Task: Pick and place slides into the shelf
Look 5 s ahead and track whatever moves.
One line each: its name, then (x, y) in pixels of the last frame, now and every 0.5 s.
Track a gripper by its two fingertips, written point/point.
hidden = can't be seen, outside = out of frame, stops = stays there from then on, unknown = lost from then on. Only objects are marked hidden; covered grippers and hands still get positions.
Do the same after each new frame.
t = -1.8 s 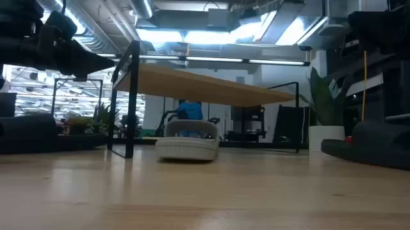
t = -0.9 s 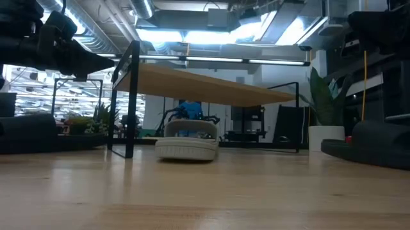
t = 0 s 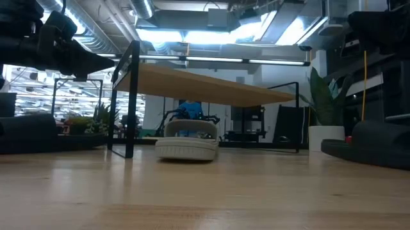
robot's left gripper: (113, 62)/(113, 62) (113, 62)/(113, 62) (113, 62)/(113, 62) (113, 62)/(113, 62) (113, 62)/(113, 62) (113, 62)/(113, 62) (102, 47)/(102, 47) (105, 50)/(105, 50) (105, 50)/(105, 50) (100, 45)/(100, 45) (101, 46)/(101, 46)
robot's right gripper: (346, 7)/(343, 9) (346, 7)/(343, 9) (346, 7)/(343, 9) (346, 7)/(343, 9) (346, 7)/(343, 9) (346, 7)/(343, 8) (346, 6)/(343, 8) (336, 34)/(333, 36) (335, 32)/(334, 32) (336, 22)/(335, 23) (331, 31)/(330, 32)

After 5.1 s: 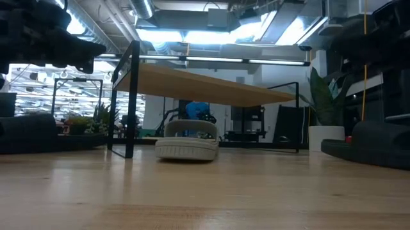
robot's left gripper: (105, 49)/(105, 49) (104, 38)/(104, 38) (95, 19)/(95, 19) (109, 33)/(109, 33) (117, 8)/(117, 8) outside outside outside outside outside outside
robot's right gripper: (326, 38)/(325, 39) (330, 14)/(330, 14) (332, 6)/(331, 6) (331, 12)/(331, 12) (327, 18)/(326, 18) (334, 23)/(334, 23) (367, 19)/(367, 19) outside outside outside outside

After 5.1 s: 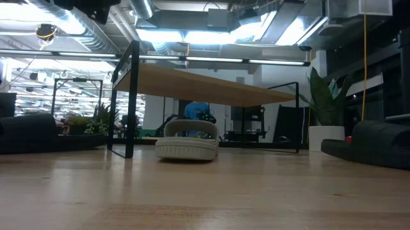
black slide sandal: (379, 146) (379, 146) (379, 146) (379, 146) (380, 141) (374, 145) (373, 144) (373, 142) (370, 132) (361, 95) (356, 88)
robot's left gripper: outside (116, 6)/(116, 6) (115, 8)/(115, 8) (115, 8)/(115, 8) (114, 12)/(114, 12) stops
robot's right gripper: outside outside outside outside outside outside outside outside (408, 120)/(406, 117) (391, 78)/(390, 76) (393, 68)/(391, 67)

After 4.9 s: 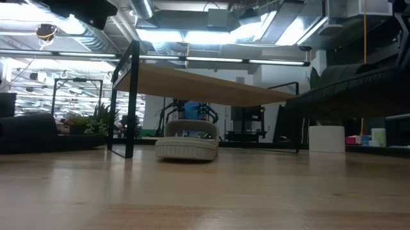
black slide sandal: (358, 93) (346, 69) (307, 33) (267, 10) (268, 8) (273, 20) (259, 41) (255, 61) (256, 69) (260, 72) (263, 75)
robot's right gripper: (392, 73)/(390, 71) (378, 47)/(376, 45) (339, 9)/(338, 8) outside outside (300, 8)/(300, 7) (280, 31)/(280, 30) (278, 55)/(277, 54) (282, 57)/(281, 56) (284, 59)/(283, 58) (281, 65)/(280, 64)

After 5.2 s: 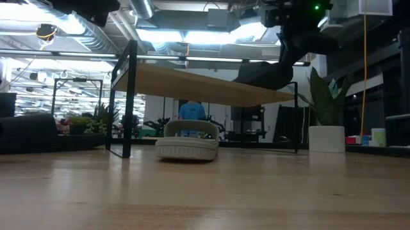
robot's left gripper: (117, 7)/(117, 7) (117, 7)/(117, 7) (117, 7)/(117, 7) (117, 7)/(117, 7) (116, 9)/(116, 9) (116, 9)/(116, 9) (116, 10)/(116, 10) (116, 10)/(116, 10) (116, 10)/(116, 10) (116, 10)/(116, 10) (108, 12)/(108, 12)
robot's right gripper: (277, 64)/(276, 63) (278, 64)/(278, 63) (279, 67)/(279, 66) (278, 70)/(278, 69) (278, 75)/(277, 74) (280, 77)/(277, 73) (278, 74)/(275, 69) (283, 74)/(279, 69) (284, 73)/(280, 68) (275, 40)/(272, 36) (297, 43)/(297, 43)

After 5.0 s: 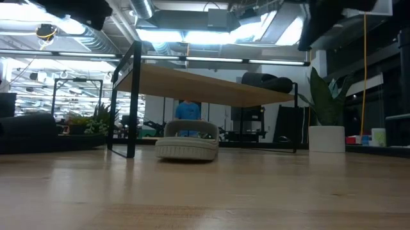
robot's left gripper: (108, 12)/(108, 12) (88, 3)/(88, 3) (45, 38)/(45, 38) (22, 59)/(22, 59) (15, 61)/(15, 61) (31, 67)/(17, 64) (28, 79)/(10, 78) (27, 86)/(8, 87) (32, 86)/(15, 86) (25, 87)/(7, 85) outside
robot's right gripper: (297, 43)/(297, 43) (306, 54)/(306, 54) (292, 73)/(292, 73) (282, 73)/(282, 73) (272, 74)/(272, 74) stops

